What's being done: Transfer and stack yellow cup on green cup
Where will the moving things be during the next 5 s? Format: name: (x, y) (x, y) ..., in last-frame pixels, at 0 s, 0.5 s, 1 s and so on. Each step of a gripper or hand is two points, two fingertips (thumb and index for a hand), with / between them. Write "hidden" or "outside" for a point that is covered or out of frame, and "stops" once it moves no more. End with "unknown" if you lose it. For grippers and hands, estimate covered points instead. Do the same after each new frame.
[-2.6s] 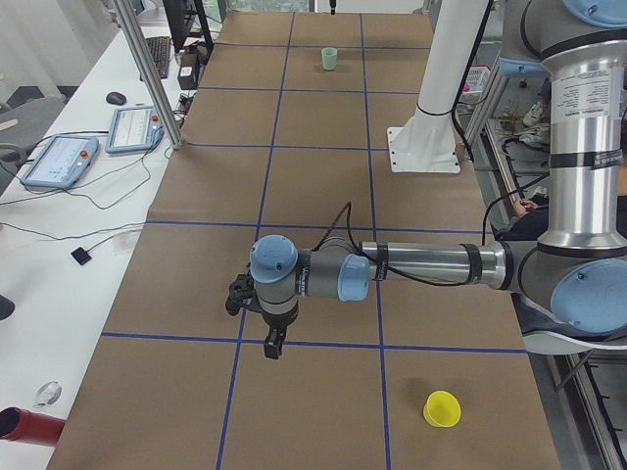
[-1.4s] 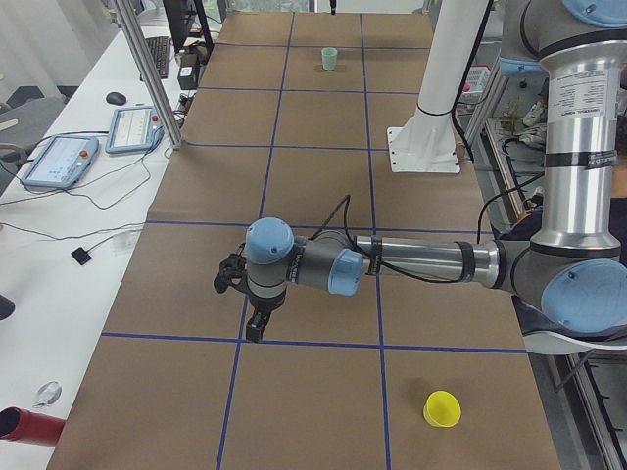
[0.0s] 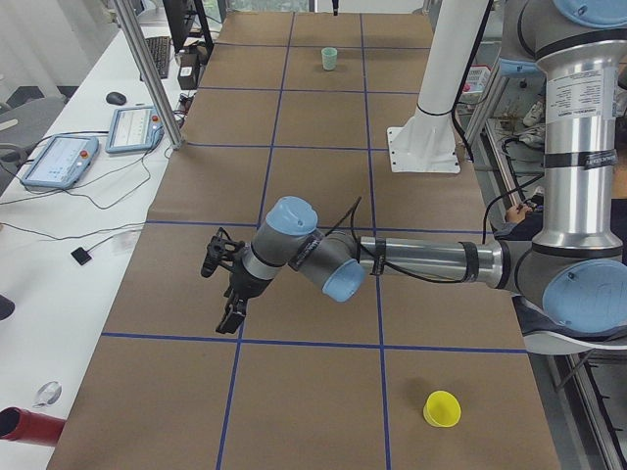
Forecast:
robot's left gripper: (220, 330)/(229, 298) (228, 360)/(221, 328) (255, 407)/(232, 378) (280, 422)/(247, 402) (313, 427)/(273, 417) (345, 443)/(301, 443) (369, 443)/(325, 454) (381, 392)/(345, 415) (400, 364)/(372, 391) (404, 359)/(381, 386) (408, 370)/(387, 398)

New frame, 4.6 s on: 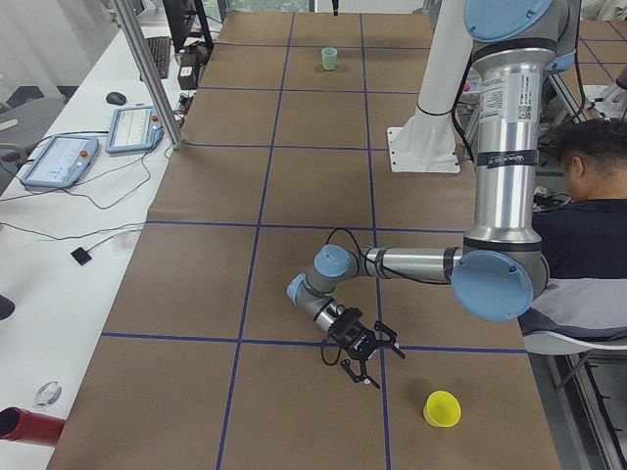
yellow cup: (442, 409) (443, 410) (445, 411) (446, 411) (446, 411) (447, 411) (448, 413) (451, 422) (456, 437) (448, 451) (413, 463)
robot's left gripper: (405, 359)/(382, 387) (410, 375)/(389, 404) (432, 393)/(417, 426) (448, 395)/(441, 431) (452, 395)/(446, 431) (455, 401)/(450, 438) (459, 407)/(455, 433) (462, 410)/(457, 436) (477, 429)/(467, 457) (476, 466)/outside outside

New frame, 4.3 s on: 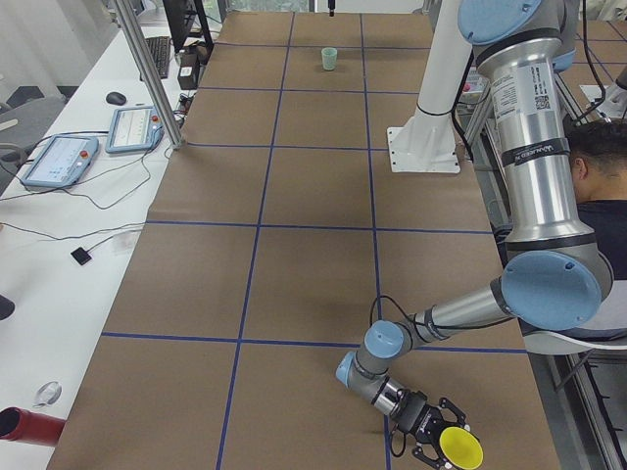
yellow cup: (459, 447) (424, 459) (389, 467) (353, 442) (317, 416) (266, 372) (250, 318) (241, 263) (232, 207) (255, 165) (285, 125)
robot's left gripper: (479, 452)/outside outside outside outside (326, 430)/(300, 424) (269, 389)/(252, 373) (219, 334)/(214, 315) (204, 271)/(208, 253) (225, 215)/(237, 199) (261, 173)/(279, 163) (279, 142)/(298, 136)
robot's right gripper: (334, 17)/(332, 9) (332, 16)/(330, 8) (329, 16)/(326, 7) (327, 15)/(324, 7) (327, 15)/(324, 7) (328, 16)/(325, 7) (328, 16)/(325, 8) (328, 16)/(325, 8) (328, 16)/(325, 8) (327, 16)/(324, 8) (319, 13)/(316, 6)

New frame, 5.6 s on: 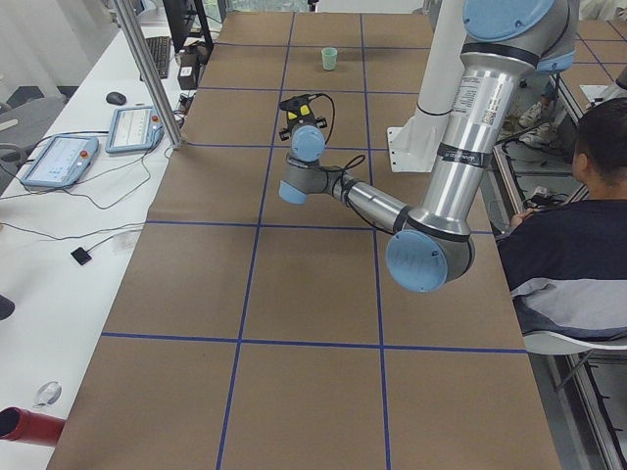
yellow cup: (299, 113) (304, 111) (309, 109) (312, 110) (315, 111) (317, 112) (317, 112) (319, 112) (320, 111) (321, 109) (319, 104)
person's hand: (528, 215)/(534, 210) (531, 216)/(539, 211) (532, 218)/(543, 212) (527, 221)/(536, 216) (522, 225)/(529, 220) (517, 228)/(523, 223) stops
robot's left gripper: (294, 124)/(312, 119) (303, 118)/(321, 115) (303, 118)/(321, 116) (303, 119)/(320, 119) (307, 119)/(324, 120) (310, 121)/(327, 121) (310, 120)/(327, 121) (310, 121)/(327, 121) (313, 121)/(330, 121) (314, 117)/(338, 117) (310, 117)/(334, 115)
robot's right gripper: (313, 10)/(310, 6) (305, 25)/(304, 24) (308, 63)/(305, 62) (319, 85)/(317, 83) (325, 97)/(324, 94) (321, 103)/(322, 99) (318, 111)/(320, 105) (321, 114)/(322, 109) (322, 114)/(322, 113) (320, 111)/(320, 111) (317, 101)/(317, 101)

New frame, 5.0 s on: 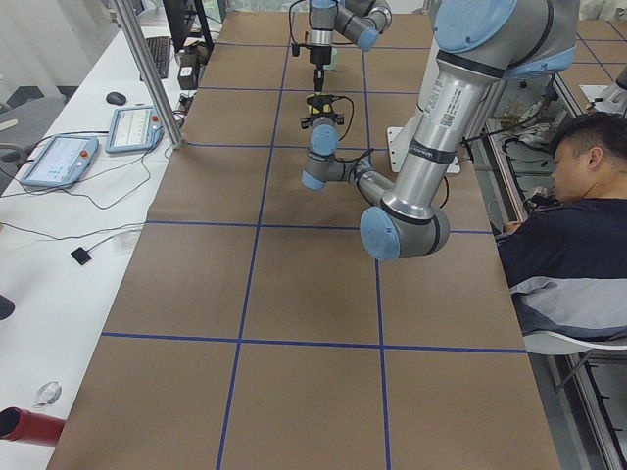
yellow cup: (318, 104) (289, 78) (274, 53) (283, 33) (292, 17) (301, 12) (306, 18) (311, 24) (316, 31) (321, 39) (325, 41)
robot's left gripper: (310, 117)/(334, 115) (303, 120)/(326, 116) (281, 133)/(304, 127) (243, 169)/(266, 162) (222, 229)/(244, 217) (207, 280)/(233, 265) (213, 317)/(237, 290) (242, 351)/(257, 317) (274, 354)/(277, 317) stops
robot's right gripper: (316, 101)/(316, 101) (291, 77)/(291, 77) (276, 45)/(276, 45) (283, 24)/(283, 23) (293, 11)/(293, 11) (303, 8)/(303, 7) (310, 10)/(310, 10) (313, 18)/(313, 17) (318, 30)/(318, 29) (322, 37)/(322, 37) (330, 35)/(330, 34)

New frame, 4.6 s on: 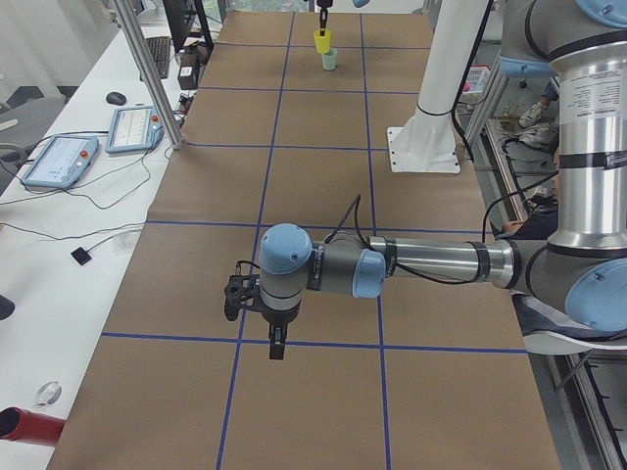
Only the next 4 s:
yellow cup: (322, 41) (326, 41) (329, 41) (329, 49) stops
person's hand: (517, 228)/(523, 223) (517, 228)/(523, 223) (517, 228)/(523, 223) (517, 228)/(523, 223) (520, 225)/(526, 220) (525, 219)/(531, 212) (534, 211)/(537, 204) (539, 207)/(542, 198) (531, 213)/(537, 206)
robot's right gripper: (324, 37)/(324, 36) (330, 34)/(330, 34) (331, 35)/(331, 34) (330, 35)/(330, 35) (330, 36)/(330, 31) (329, 34)/(328, 26) (323, 17)/(322, 8) (325, 4)/outside (326, 3)/outside

